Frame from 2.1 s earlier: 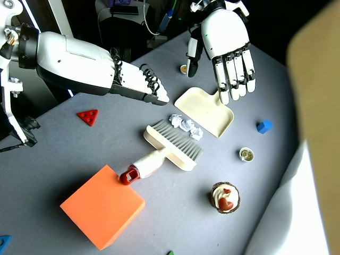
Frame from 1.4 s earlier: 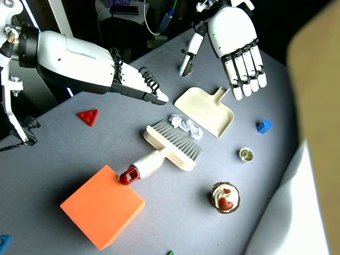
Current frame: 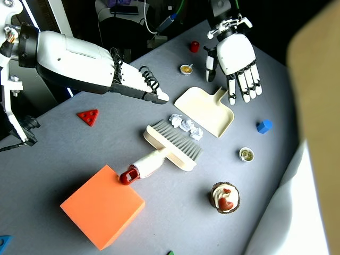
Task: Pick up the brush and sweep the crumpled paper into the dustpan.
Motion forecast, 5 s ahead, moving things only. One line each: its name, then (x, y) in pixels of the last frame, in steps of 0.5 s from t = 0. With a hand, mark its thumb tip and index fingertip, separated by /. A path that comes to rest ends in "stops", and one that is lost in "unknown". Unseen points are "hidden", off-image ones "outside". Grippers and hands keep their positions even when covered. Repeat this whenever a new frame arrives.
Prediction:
cream dustpan: (206, 110) (205, 111) (204, 109) (201, 101) (207, 107) (202, 113) (209, 116) (212, 118) (210, 120) (208, 121) (208, 121)
left robot hand: (104, 87)/(166, 101) (103, 87)/(166, 103) (103, 87)/(167, 104) (105, 92)/(170, 104) (107, 104)/(173, 100) (103, 123)/(162, 124) (104, 147)/(149, 164) (118, 153)/(161, 174) (126, 160)/(168, 183) (133, 167)/(174, 192) (134, 168)/(172, 195)
right robot hand: (209, 80)/(233, 104) (207, 85)/(228, 105) (207, 88)/(225, 103) (214, 86)/(226, 98) (222, 90)/(234, 102) (218, 96)/(230, 108) (224, 97)/(238, 110) (228, 99)/(242, 112) (227, 100)/(240, 114) (225, 102)/(237, 116) (225, 102)/(237, 116)

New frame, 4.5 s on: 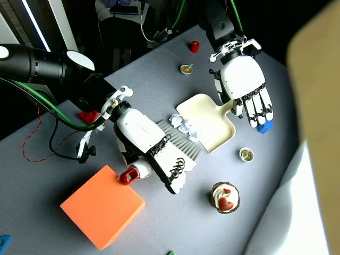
cream hand brush with red handle tip: (165, 150) (164, 151) (163, 151) (163, 151) (162, 149) (161, 148) (163, 138) (168, 124) (166, 122) (174, 121) (183, 118)
left robot hand: (133, 167)/(174, 192) (134, 168)/(172, 195) (135, 169)/(169, 197) (136, 170)/(163, 196) (137, 173)/(152, 189) (139, 175)/(141, 182) (143, 167)/(142, 161) (149, 151)/(150, 129) (145, 147)/(148, 123) (154, 143)/(161, 116) (165, 139)/(175, 109)

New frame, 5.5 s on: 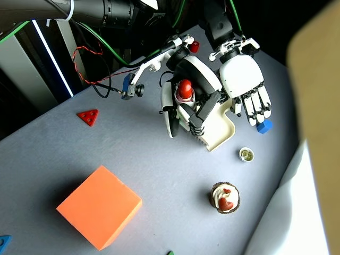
cream hand brush with red handle tip: (189, 114) (192, 113) (192, 111) (197, 107) (200, 107) (199, 104) (199, 102) (186, 116) (173, 130) (161, 139) (158, 153)
left robot hand: (173, 136)/(180, 108) (177, 135)/(177, 113) (177, 137)/(178, 108) (186, 130)/(195, 97) (184, 130)/(191, 99) (185, 129)/(187, 97) (185, 127)/(183, 95) (170, 145)/(162, 119) (156, 163)/(141, 143) (144, 171)/(132, 157) (135, 155)/(174, 167)
right robot hand: (223, 101)/(236, 114) (224, 101)/(236, 115) (224, 101)/(236, 115) (224, 101)/(236, 115) (224, 101)/(236, 115) (224, 101)/(237, 115) (225, 101)/(237, 115) (224, 101)/(237, 115) (224, 101)/(236, 115) (219, 105)/(237, 123) (223, 104)/(242, 122)

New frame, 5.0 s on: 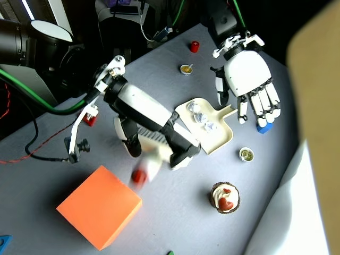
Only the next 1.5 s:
cream hand brush with red handle tip: (158, 153) (157, 157) (156, 160) (155, 163)
left robot hand: (135, 155)/(174, 167) (122, 148)/(170, 161) (109, 141)/(166, 155) (101, 137)/(164, 151)
right robot hand: (223, 104)/(242, 122) (222, 103)/(249, 124) (221, 102)/(255, 125) (220, 102)/(259, 126)

